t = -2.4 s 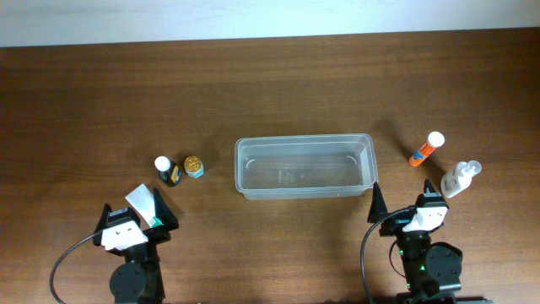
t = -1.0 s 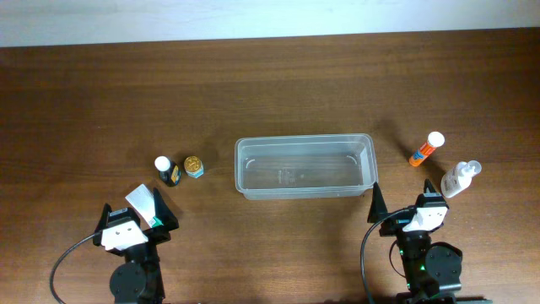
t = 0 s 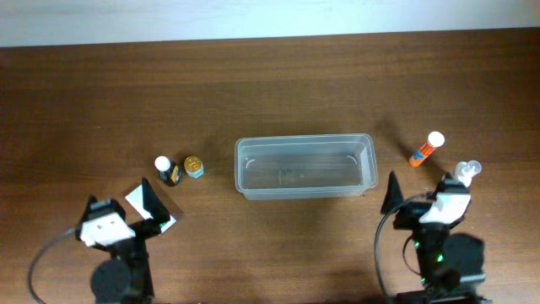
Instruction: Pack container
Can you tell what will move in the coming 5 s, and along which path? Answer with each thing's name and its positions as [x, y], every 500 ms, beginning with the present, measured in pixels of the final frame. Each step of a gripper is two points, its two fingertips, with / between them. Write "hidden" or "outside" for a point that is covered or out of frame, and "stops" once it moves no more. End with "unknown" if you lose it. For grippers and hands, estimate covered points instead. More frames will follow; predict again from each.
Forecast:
orange tube with white cap: [426, 149] [426, 149] [426, 149] [426, 149] [427, 149] [430, 147] [393, 129] [364, 146] [363, 150] stops
robot's left gripper: [95, 196]/[143, 180] [103, 165]/[152, 152] [128, 163]/[173, 154] stops
robot's right gripper: [393, 174]/[440, 175] [418, 122]/[469, 129] [416, 119]/[460, 130] [412, 136]/[451, 147] [424, 141]/[435, 144] [427, 137]/[434, 139] [386, 121]/[394, 121] [350, 145]/[357, 143] [347, 149]/[367, 144] [368, 108]/[397, 105] [450, 140]/[483, 155]

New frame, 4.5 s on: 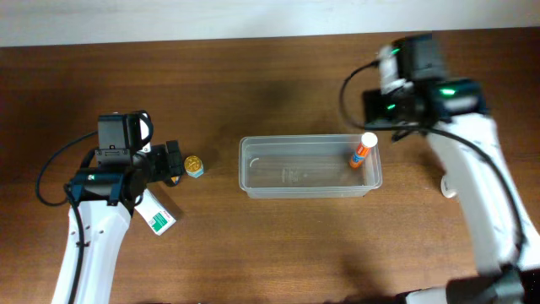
white bottle with clear cap: [460, 179] [460, 179] [449, 171] [438, 162] [421, 157] [384, 166] [367, 171] stops
robot's left gripper: [130, 164]/[174, 155] [130, 164]/[174, 155] [130, 164]/[174, 155] [130, 164]/[174, 155] [130, 164]/[174, 155] [130, 164]/[174, 155] [130, 164]/[174, 155] [130, 164]/[174, 155] [127, 164]/[172, 155] [137, 175]/[174, 166] [150, 167]/[161, 165]
robot's right gripper: [368, 108]/[397, 105] [450, 140]/[483, 155] [454, 168]/[471, 178] [454, 170]/[460, 173] [416, 148]/[423, 149] [377, 162]/[384, 162] [366, 167]/[377, 167] [362, 163]/[382, 162] [422, 135]/[460, 147] [418, 145]/[453, 158] [418, 145]/[453, 158]

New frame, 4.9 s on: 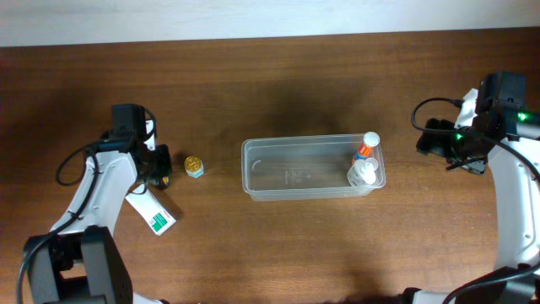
dark bottle with white cap: [159, 173] [165, 159] hidden hidden [332, 168] stops
robot's left gripper: [149, 171]/[163, 168] [160, 154]/[172, 152] [255, 117]/[268, 121] [325, 157]/[336, 163] [332, 156]/[345, 163] [304, 133]/[342, 153] [162, 121]/[206, 116] [179, 170]/[215, 163] [191, 172]/[205, 169] [198, 144]/[213, 142] [290, 147]/[306, 152]

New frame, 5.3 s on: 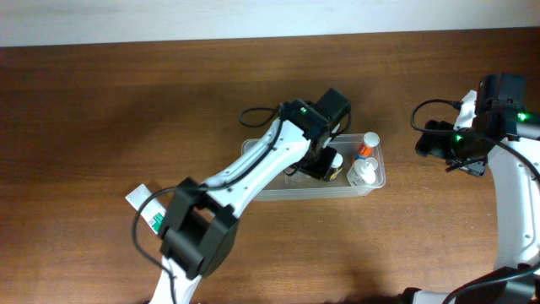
white and green medicine box: [151, 209] [151, 209] [151, 209] [151, 209] [151, 209] [151, 209] [151, 209] [152, 205] [161, 155] hidden [275, 162]
robot's left gripper: [306, 166]/[320, 172] [295, 161]/[319, 172] [277, 124]/[310, 135] [138, 120]/[188, 111] [108, 167]/[152, 147] [140, 215]/[176, 191] [141, 234]/[171, 206] [149, 219]/[164, 204] [147, 182]/[158, 173] [258, 125]/[270, 134] [275, 143]/[293, 164]

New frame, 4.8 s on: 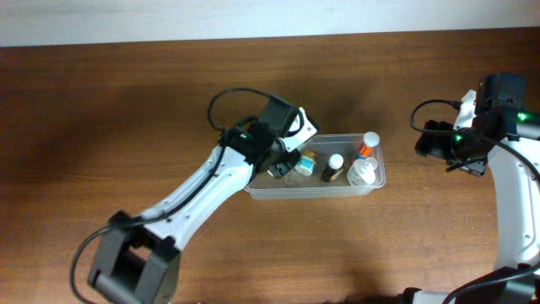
robot's left gripper: [282, 144]/[291, 155] [232, 110]/[269, 138] [109, 111]/[160, 105] [79, 177]/[137, 162] [90, 251]/[144, 233] [90, 253]/[144, 235] [90, 253]/[144, 235] [90, 253]/[145, 236] [90, 253]/[144, 235] [90, 253]/[144, 235] [104, 223]/[157, 213]
robot's right gripper: [417, 147]/[452, 160] [417, 144]/[452, 157] [386, 117]/[428, 119] [410, 130]/[460, 132] [415, 185]/[467, 188] [415, 189]/[467, 192] [403, 192]/[452, 192] [384, 184]/[428, 182] stops

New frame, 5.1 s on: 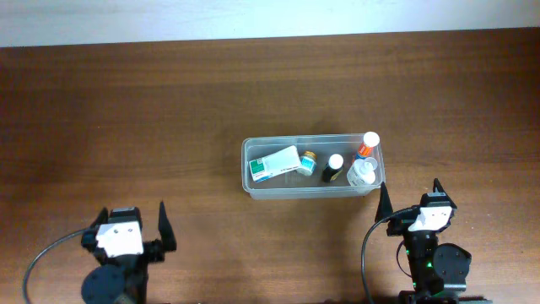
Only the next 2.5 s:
robot's left gripper: [108, 210]/[160, 205] [127, 196]/[174, 194] stops

